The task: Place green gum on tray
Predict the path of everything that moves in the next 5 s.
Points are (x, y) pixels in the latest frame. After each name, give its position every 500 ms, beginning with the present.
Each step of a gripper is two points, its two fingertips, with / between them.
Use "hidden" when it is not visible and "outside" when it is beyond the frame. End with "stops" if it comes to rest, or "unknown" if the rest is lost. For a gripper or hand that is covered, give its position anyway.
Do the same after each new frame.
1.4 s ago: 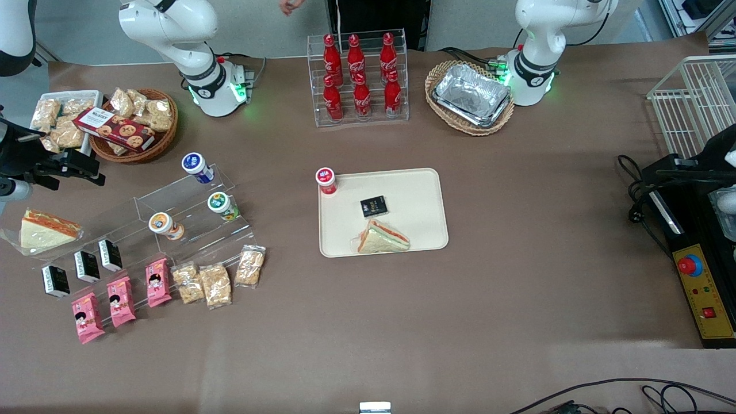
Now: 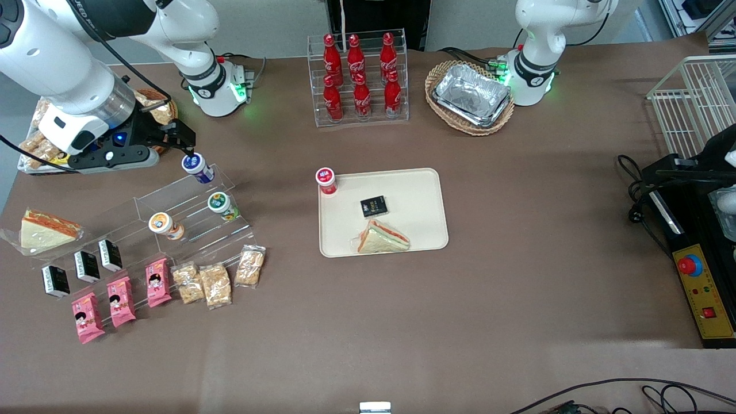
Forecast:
green gum bottle: (223, 206) (223, 206) (223, 206) (223, 206) (223, 206) (223, 206) (223, 206) (209, 189) (220, 159) (267, 138) (314, 135)
gripper: (149, 159)/(191, 153) (155, 166)/(195, 162) (178, 191)/(212, 189) (196, 203)/(227, 202) (201, 205)/(231, 204) (207, 210)/(232, 209) (211, 210)/(229, 210) (196, 195)/(216, 193) (167, 157)/(191, 155) (259, 125)/(284, 126) (322, 151)/(344, 154)

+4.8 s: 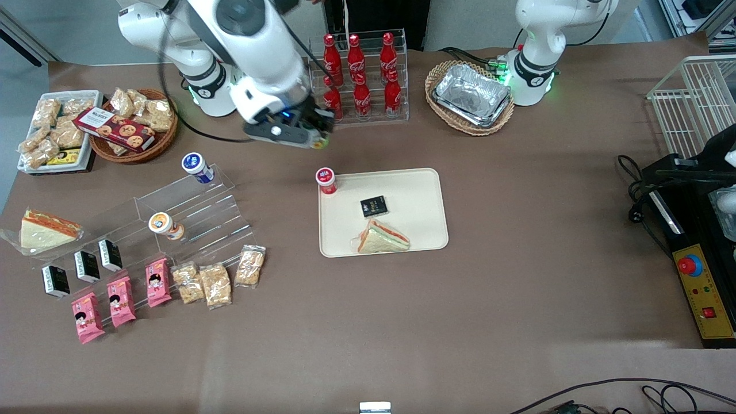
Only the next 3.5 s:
green gum bottle: (314, 135) hidden hidden hidden hidden hidden (345, 191) (345, 191)
gripper: (300, 130)/(323, 134) (336, 172)/(356, 175) (342, 190)/(360, 191) (343, 193)/(361, 194) (339, 193)/(364, 195) (337, 193)/(366, 195) (316, 182)/(349, 186) (253, 160)/(292, 163)

